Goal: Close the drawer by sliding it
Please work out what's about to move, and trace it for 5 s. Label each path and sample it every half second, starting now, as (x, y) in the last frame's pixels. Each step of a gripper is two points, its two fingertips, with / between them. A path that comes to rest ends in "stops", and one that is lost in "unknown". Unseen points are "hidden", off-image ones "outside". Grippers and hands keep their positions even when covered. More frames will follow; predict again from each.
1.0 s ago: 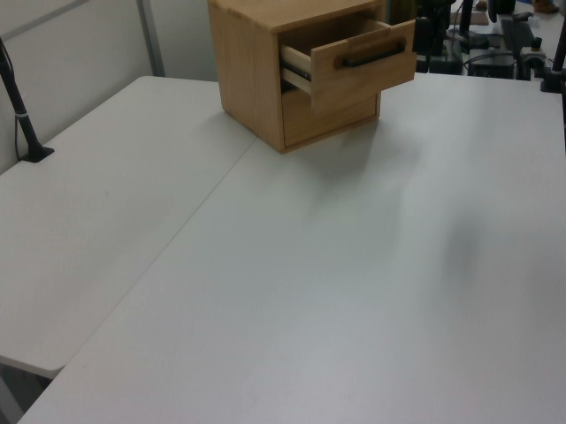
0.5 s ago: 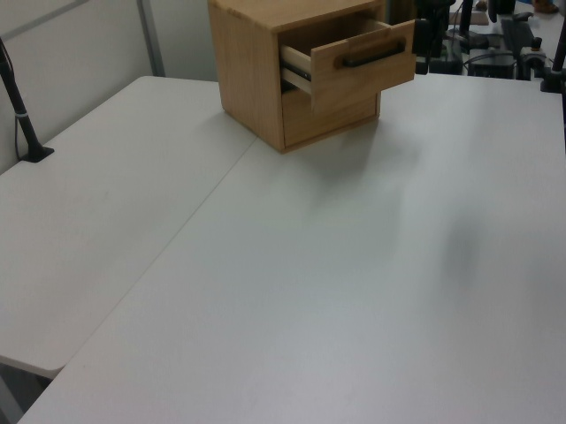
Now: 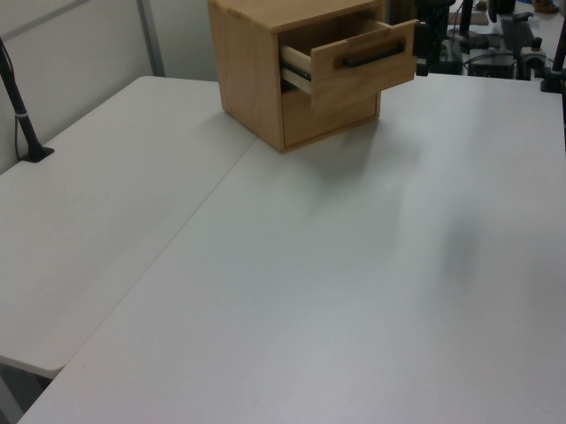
wooden drawer with black handle: (348, 60) (348, 60) (348, 60) (348, 60) (348, 60) (344, 58) (335, 54) (331, 51) stops
gripper: (433, 61)/(422, 75) (427, 75)/(427, 76) (415, 85)/(414, 86) (387, 92)/(386, 92) (376, 81)/(375, 81) (360, 76)/(359, 76) (343, 61)/(342, 61) (333, 56)/(332, 56) (337, 61)/(336, 61) (355, 85)/(354, 85) (413, 86)/(412, 87)

